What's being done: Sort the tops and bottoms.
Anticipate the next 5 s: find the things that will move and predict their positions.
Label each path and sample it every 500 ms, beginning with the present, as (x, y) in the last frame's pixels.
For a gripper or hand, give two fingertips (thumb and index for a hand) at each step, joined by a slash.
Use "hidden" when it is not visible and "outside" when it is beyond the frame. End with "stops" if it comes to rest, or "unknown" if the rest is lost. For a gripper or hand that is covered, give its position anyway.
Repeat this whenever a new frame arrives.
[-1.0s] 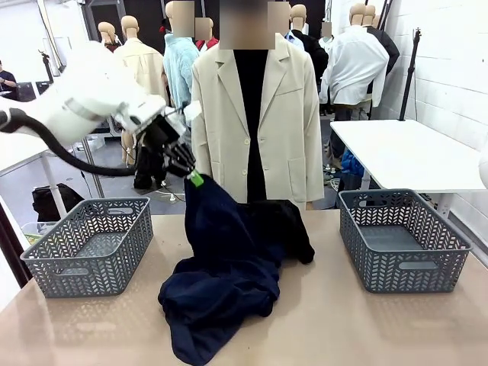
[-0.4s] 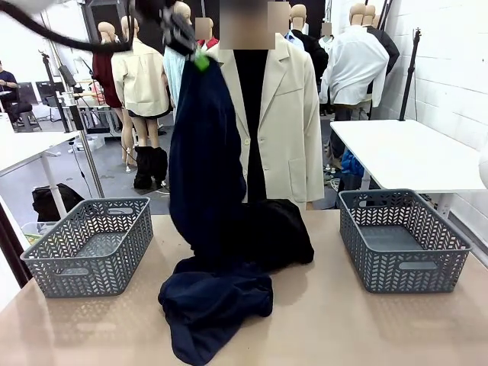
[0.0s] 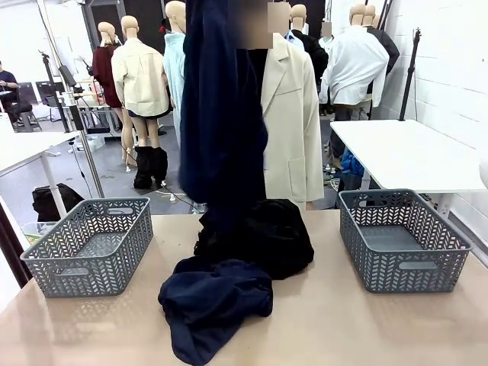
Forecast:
navy blue garment: (222, 113) (218, 103) (219, 103) (222, 104) (215, 104) (221, 104) (221, 103) (260, 106) (323, 116) (366, 141) (390, 168)
human hand on the right: (307, 219)/(310, 227) (306, 218)/(309, 227) (353, 178)/(364, 183) (379, 147)/(391, 150) (373, 145)/(384, 149) (370, 139)/(381, 144) (366, 133)/(378, 140) (368, 133)/(380, 139) stops
human hand on the left: outside outside (212, 219)/(207, 226) (204, 218)/(199, 226) (196, 217)/(190, 226) (198, 218)/(193, 226) (205, 216)/(199, 224) (209, 216)/(204, 224) (212, 216)/(208, 224) stops
robot's left gripper: outside outside outside outside outside outside outside outside (349, 2)/(348, 1) (385, 52)/(383, 51) (424, 86)/(422, 85)

